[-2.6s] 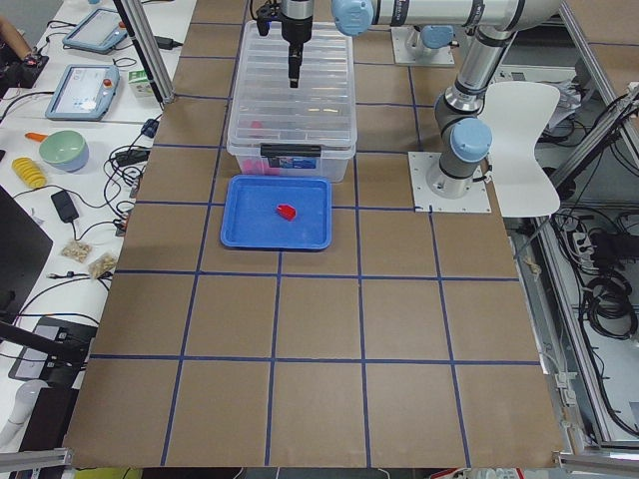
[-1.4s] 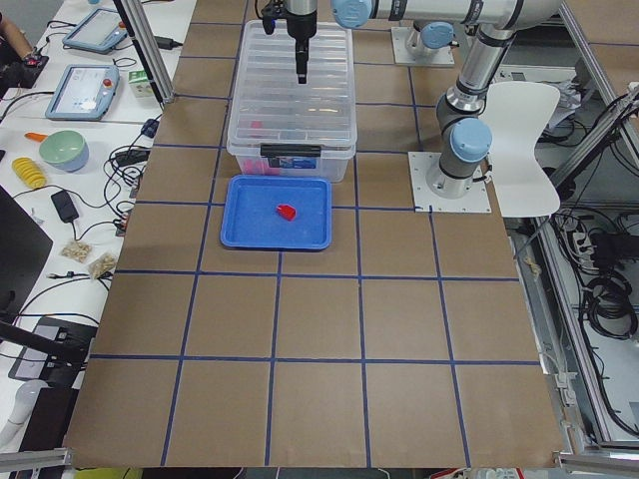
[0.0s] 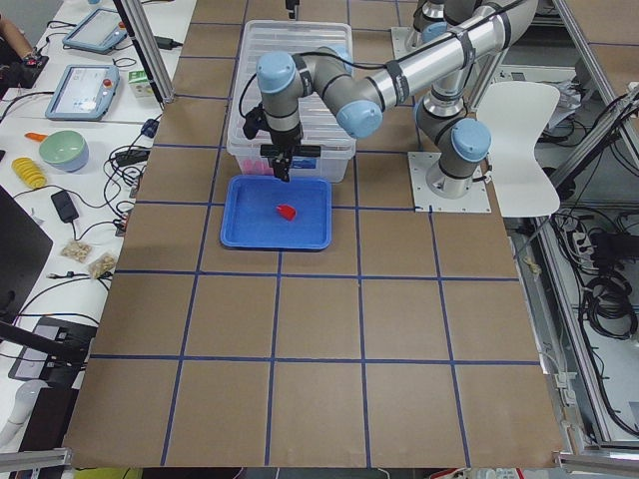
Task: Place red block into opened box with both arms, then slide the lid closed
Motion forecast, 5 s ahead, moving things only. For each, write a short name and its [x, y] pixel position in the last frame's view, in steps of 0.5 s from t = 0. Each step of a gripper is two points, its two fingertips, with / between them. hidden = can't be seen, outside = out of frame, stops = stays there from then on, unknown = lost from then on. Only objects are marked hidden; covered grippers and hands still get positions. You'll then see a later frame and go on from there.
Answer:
red block: [287, 212] [287, 212] [287, 212] [287, 212] [286, 212] [286, 212] [285, 211] [281, 208] [277, 194] [272, 163] [274, 137]
clear plastic box lid: [295, 81] [295, 81] [295, 81] [295, 81] [295, 78] [295, 74] [296, 69] [296, 62] [296, 52] [297, 46] [297, 42]
robot's left gripper: [286, 181]/[297, 157] [281, 207]/[296, 185] [278, 213]/[294, 192] [282, 219]/[297, 198] [285, 221]/[296, 200] [287, 218]/[294, 206] [285, 215]/[290, 207] [281, 214]/[285, 205] [276, 202]/[281, 194] [271, 172]/[276, 164] [274, 130]/[278, 122]
robot's right gripper: [295, 20]/[300, 7] [295, 23]/[299, 11] [295, 26]/[299, 14] [295, 28]/[299, 16] [295, 29]/[299, 16] [295, 27]/[298, 14] [293, 21]/[297, 8] [293, 15]/[296, 2] [293, 7]/outside [293, 0]/outside outside

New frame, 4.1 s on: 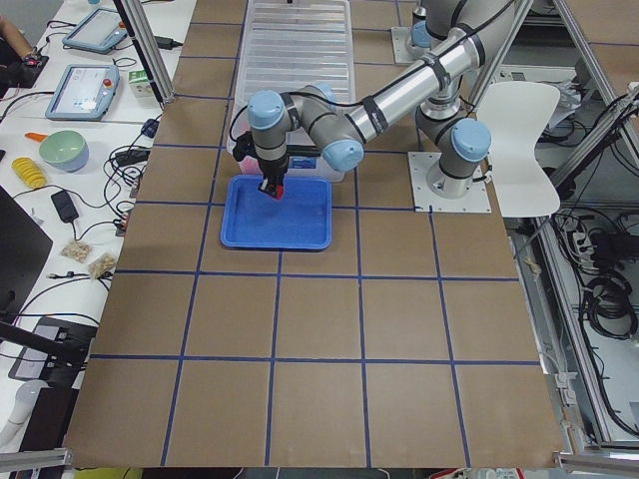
red block: [276, 191] [271, 154] [276, 135] [287, 125] hidden hidden hidden hidden hidden hidden hidden
robot's left gripper: [275, 196]/[280, 188] [270, 162]/[275, 154] [277, 123]/[280, 116] [290, 128]/[293, 121] [297, 138]/[300, 131] [299, 141]/[301, 133] [295, 142]/[300, 127] [283, 124]/[288, 104] [286, 82]/[292, 62] [295, 69]/[301, 49] [294, 77]/[300, 57]
robot's right gripper: [293, 5]/outside outside outside outside outside outside outside outside outside outside outside

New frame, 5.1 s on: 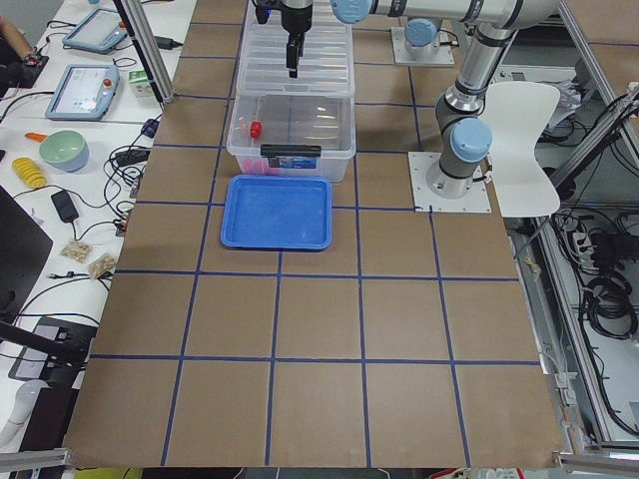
clear plastic box lid: [297, 41] [297, 45] [297, 50] [296, 61] [295, 72] [295, 75] stops
robot's right gripper: outside outside [300, 1]/outside [297, 11]/outside [297, 20]/[301, 7] [296, 24]/[302, 11] [296, 24]/[302, 12] [292, 18]/[298, 5] outside outside outside

